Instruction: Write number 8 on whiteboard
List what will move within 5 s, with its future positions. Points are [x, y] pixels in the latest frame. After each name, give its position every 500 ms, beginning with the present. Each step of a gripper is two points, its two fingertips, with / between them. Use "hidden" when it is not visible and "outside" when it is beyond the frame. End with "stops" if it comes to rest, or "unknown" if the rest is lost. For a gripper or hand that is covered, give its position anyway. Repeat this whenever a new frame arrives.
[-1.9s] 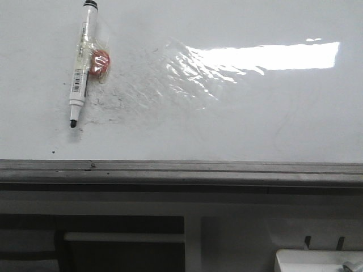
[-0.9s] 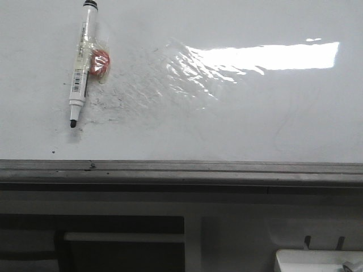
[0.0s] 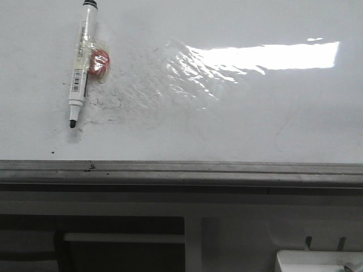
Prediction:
white marker with taped red magnet: [84, 63] [84, 63] [84, 63] [80, 56] [74, 43] hidden [29, 26] [37, 32] [108, 21] [216, 4] [283, 8]
left gripper: outside outside [73, 90]/[37, 101] [79, 94]/[49, 98] [68, 92]/[52, 90] outside [11, 106]/[11, 94] [13, 128]/[19, 101] outside outside outside
right gripper: outside outside outside outside outside outside outside [11, 8]/[31, 3] outside outside [290, 9]/[296, 2]

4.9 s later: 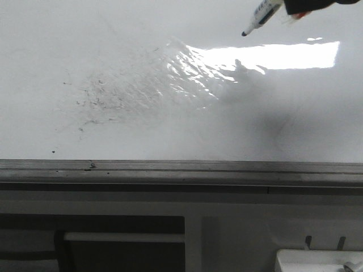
white marker with taped red magnet: [277, 6] [309, 17] [267, 41] [336, 48] [325, 71] [308, 34] [303, 6] hidden [174, 39] [144, 109] [141, 114]
left gripper: outside outside outside outside outside outside outside outside outside [67, 144]/[71, 102] [117, 185]/[103, 149]
right gripper: [287, 8]/[296, 2] [301, 11]/[297, 3] [250, 41]/[258, 31] [321, 33]/[331, 26] [305, 57]/[318, 52] [287, 27]/[298, 20] outside outside outside [91, 87]/[121, 83] [83, 93]/[115, 88]

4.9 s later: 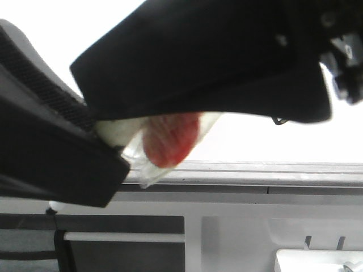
white marker with taped red magnet: [142, 112] [137, 122] [103, 86] [102, 58] [118, 66] [128, 64] stops
left gripper: [116, 184]/[102, 147] [120, 190]/[105, 156] [95, 152]/[77, 139] [103, 102]/[87, 100] [130, 85]/[115, 96] [131, 67]/[112, 79] [81, 31]/[64, 36] outside outside outside outside
right gripper: [85, 92]/[116, 88] [73, 97]/[108, 91] outside outside outside outside outside outside outside outside outside

